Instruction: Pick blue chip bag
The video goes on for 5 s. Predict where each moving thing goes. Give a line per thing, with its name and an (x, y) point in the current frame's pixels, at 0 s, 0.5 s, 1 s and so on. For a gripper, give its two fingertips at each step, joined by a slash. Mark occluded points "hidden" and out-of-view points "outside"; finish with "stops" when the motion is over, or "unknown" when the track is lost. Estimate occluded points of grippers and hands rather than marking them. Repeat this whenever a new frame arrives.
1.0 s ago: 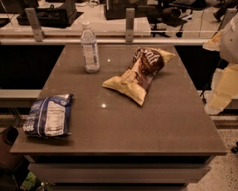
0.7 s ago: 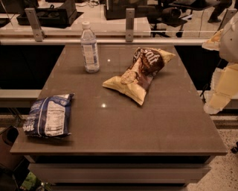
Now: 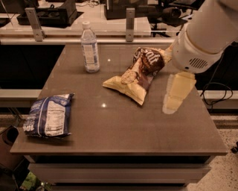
blue chip bag: (49, 116) (49, 116) (49, 116) (49, 116) (49, 116) (49, 116) (49, 116) (49, 116) (49, 116) (45, 117) (42, 117)
robot gripper with yellow fingers: (161, 56)/(167, 112) (136, 59)/(144, 117) (112, 62)/(122, 122) (95, 64)/(106, 125) (95, 63)/(107, 125) (78, 62)/(96, 120) (67, 67)/(89, 121) (58, 75)/(83, 127) (45, 79)/(74, 129) (29, 84)/(62, 132) (24, 94)/(54, 134)

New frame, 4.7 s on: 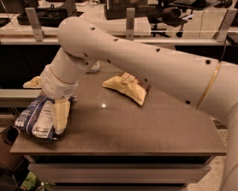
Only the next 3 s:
blue chip bag: (44, 117) (41, 118) (39, 118) (34, 119) (33, 117) (33, 110) (34, 98)
robot gripper with yellow fingers: (24, 86)/(58, 133) (23, 98)/(52, 134) (23, 110)/(45, 136) (29, 115)/(40, 129) (32, 113)/(39, 123) (33, 105)/(42, 116) (35, 91)/(45, 102)

